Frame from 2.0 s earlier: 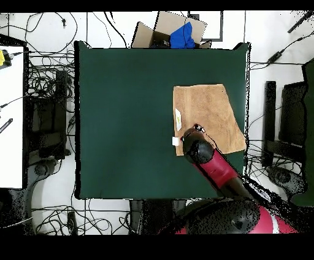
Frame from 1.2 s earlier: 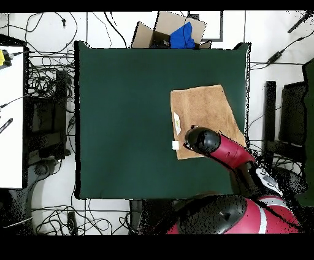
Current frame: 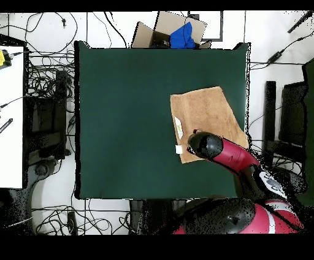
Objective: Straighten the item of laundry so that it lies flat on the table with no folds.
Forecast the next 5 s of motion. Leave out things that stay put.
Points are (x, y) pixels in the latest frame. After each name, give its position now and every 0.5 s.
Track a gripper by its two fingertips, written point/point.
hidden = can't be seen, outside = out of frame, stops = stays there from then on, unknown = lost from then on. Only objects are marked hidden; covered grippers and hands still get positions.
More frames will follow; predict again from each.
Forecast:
tan towel: (206, 126) (207, 128) (206, 129) (205, 131) (203, 133) (199, 138) stops
gripper: (189, 145)/(192, 137) (192, 142)/(192, 142) (192, 144)/(192, 144) (191, 146)/(191, 146) (187, 153)/(187, 153) (182, 165)/(182, 165) (180, 176)/(182, 171) (180, 181)/(184, 173) stops

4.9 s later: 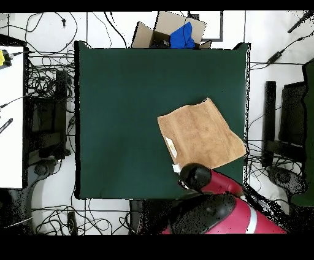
gripper: (182, 181)/(186, 173) (183, 181)/(187, 174) (188, 181)/(193, 175) (190, 181)/(195, 175) (189, 180)/(195, 173) (193, 172)/(199, 164) (208, 171)/(214, 164) (215, 163)/(222, 157) (203, 155)/(209, 148) (198, 152)/(203, 146) (201, 150)/(206, 143)

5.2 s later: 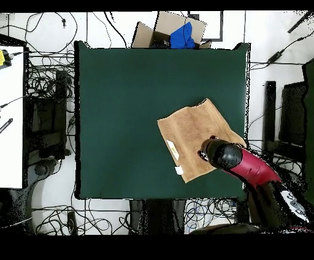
gripper: (201, 149)/(206, 142) (197, 145)/(202, 138) (191, 141)/(195, 133) (184, 138)/(187, 130) (182, 136)/(184, 128) stops

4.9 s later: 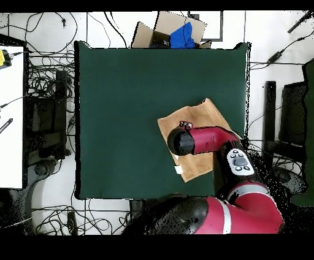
gripper: (182, 135)/(184, 126) (196, 139)/(199, 131) (213, 137)/(216, 129) (219, 130)/(223, 121) (217, 124)/(222, 116) (208, 118)/(213, 110) (198, 121)/(203, 112) (196, 122)/(200, 114) (193, 123)/(197, 114) (185, 122)/(189, 114) (183, 121)/(186, 112)

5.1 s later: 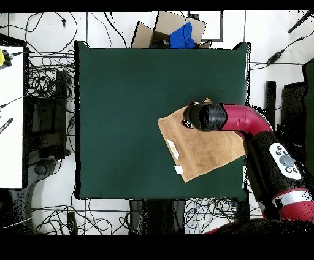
gripper: (183, 119)/(186, 111) (184, 122)/(187, 113) (181, 133)/(184, 124) (177, 138)/(180, 130) (190, 130)/(193, 121) (206, 115)/(210, 105) (210, 112)/(214, 102) (208, 113)/(212, 103) (202, 117)/(205, 108) (195, 121)/(198, 112) (197, 118)/(200, 109)

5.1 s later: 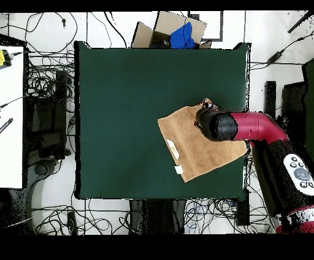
gripper: (197, 118)/(200, 109) (202, 112)/(206, 103) (199, 110)/(203, 101) (192, 114)/(195, 105) (183, 117)/(187, 109) (183, 115)/(186, 107) (183, 113)/(186, 105) (183, 113)/(187, 105) (186, 109)/(189, 100) (202, 103)/(204, 93) (218, 105)/(221, 96)

